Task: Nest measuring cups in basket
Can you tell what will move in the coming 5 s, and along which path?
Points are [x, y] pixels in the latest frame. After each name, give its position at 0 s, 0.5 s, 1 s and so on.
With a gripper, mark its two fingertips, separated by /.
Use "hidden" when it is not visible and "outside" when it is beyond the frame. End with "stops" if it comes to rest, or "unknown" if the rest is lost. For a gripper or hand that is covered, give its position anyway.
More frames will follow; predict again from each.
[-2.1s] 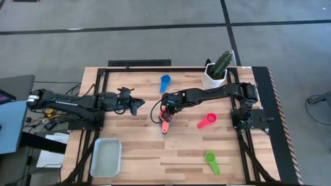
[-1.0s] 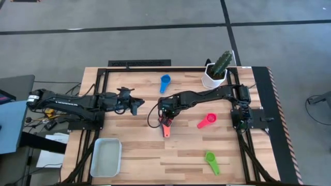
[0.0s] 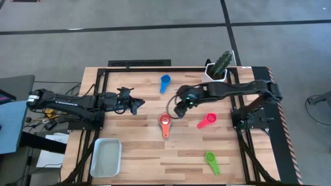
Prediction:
blue measuring cup: [165, 83] [165, 83] [165, 83] [165, 83] [165, 83] [165, 83] [165, 83] [163, 83] [161, 86] [164, 102] [166, 129]
robot's left gripper: [144, 100]/[145, 101] [154, 103]/[155, 104] [164, 102]/[166, 103] [159, 80]/[162, 80] [162, 74]/[163, 75] [163, 74]/[164, 76] [162, 76]/[164, 78] [162, 77]/[162, 77] [159, 76]/[159, 76] [163, 92]/[163, 92] [163, 120]/[163, 120]
robot's right gripper: [174, 109]/[178, 105] [191, 119]/[195, 115] [205, 129]/[208, 125] [204, 120]/[209, 117] [201, 110]/[207, 109] [201, 108]/[207, 108] [201, 108]/[207, 108] [200, 108]/[206, 108] [201, 108]/[204, 107] [201, 118]/[203, 117] [206, 129]/[207, 128]

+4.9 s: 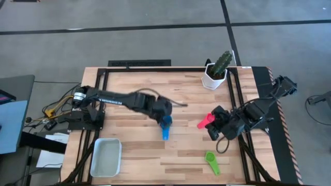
blue measuring cup: [166, 127] [167, 138] [174, 136] [167, 132] [165, 126] stops
robot's left gripper: [164, 115]/[164, 115] [162, 127]/[162, 127] [170, 126]/[170, 126] [165, 120]/[165, 120] [164, 115]/[164, 115] [163, 115]/[163, 115] [161, 114]/[164, 116] [155, 115]/[158, 117] [151, 129]/[153, 131] [146, 133]/[147, 134] [153, 137]/[154, 137]
robot's right gripper: [205, 127]/[206, 126] [207, 132]/[208, 130] [205, 131]/[206, 130] [205, 130]/[206, 128] [204, 128]/[205, 127] [203, 125]/[204, 124] [202, 124]/[203, 123] [202, 125]/[203, 123] [198, 137]/[199, 136] [193, 144]/[194, 143] [183, 142]/[184, 141]

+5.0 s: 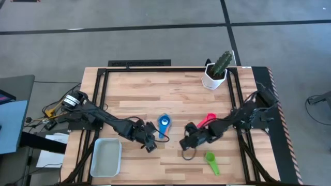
robot's left gripper: [153, 137]/[154, 137] [158, 134]/[158, 135] [160, 134]/[160, 134] [158, 132]/[158, 133] [154, 121]/[155, 122] [152, 122]/[152, 122] [143, 119]/[143, 119] stops
robot's right gripper: [183, 142]/[184, 141] [169, 135]/[170, 134] [167, 133]/[167, 133] [172, 135]/[172, 134] [189, 145]/[191, 143] [198, 150]/[201, 148] [201, 153]/[203, 152] [198, 148]/[199, 147] [201, 134]/[202, 133] [207, 122]/[208, 122] [215, 117]/[220, 117]

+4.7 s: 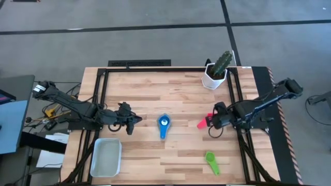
pink measuring cup: [208, 120] [208, 122] [207, 123] [196, 125] [175, 124] [166, 126] [165, 126] stops
robot's left gripper: [142, 118]/[143, 119] [142, 118]/[143, 118] [142, 118]/[143, 118] [141, 117]/[142, 117] [141, 117]/[141, 117] [141, 117]/[141, 117] [141, 117]/[141, 117] [141, 117]/[141, 117] [140, 114]/[141, 115] stops
robot's right gripper: [211, 119]/[213, 119] [213, 117]/[220, 116] [214, 119]/[216, 119] [200, 117]/[201, 117] [177, 115]/[178, 115] [168, 119]/[168, 119] [166, 120]/[168, 119] [166, 120]/[169, 117] [185, 133]/[188, 130] [209, 152]/[211, 147] [211, 155]/[212, 151]

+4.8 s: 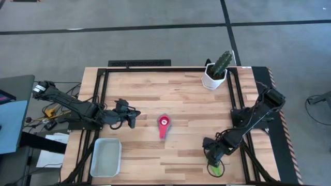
green measuring cup: [214, 163] [214, 164] [214, 164] [199, 149] [184, 135] [169, 121] [163, 114] [163, 118] [164, 122] [164, 126] [164, 126]
robot's left gripper: [141, 112]/[141, 112] [140, 112]/[141, 112] [140, 112]/[141, 112] [140, 110]/[140, 110] [140, 103]/[141, 103] [139, 97]/[140, 97] stops
robot's right gripper: [211, 156]/[213, 151] [211, 153]/[212, 150] [210, 153]/[210, 152] [194, 146]/[194, 146] [180, 129]/[180, 129] [174, 115]/[174, 115] [169, 107]/[169, 107] [167, 115]/[167, 115] [167, 116]/[168, 115] [167, 119]/[168, 118] [167, 119]/[168, 119]

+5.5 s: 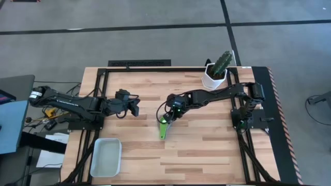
robot's left gripper: [140, 99]/[141, 99] [141, 100]/[141, 101] [143, 101]/[143, 101] [154, 106]/[154, 107] [166, 113]/[169, 115] [172, 114]/[175, 117] [169, 111]/[173, 114] [167, 112]/[171, 115] [160, 113]/[165, 116] [156, 118]/[163, 120] [161, 119]/[167, 121]
robot's right gripper: [167, 119]/[169, 118] [166, 119]/[171, 116] [182, 122]/[186, 119] [196, 131]/[200, 127] [204, 136]/[207, 132] [209, 142]/[211, 138] [208, 139]/[211, 136] [205, 133]/[208, 131] [203, 131]/[208, 129] [202, 131]/[207, 129] [204, 134]/[208, 132]

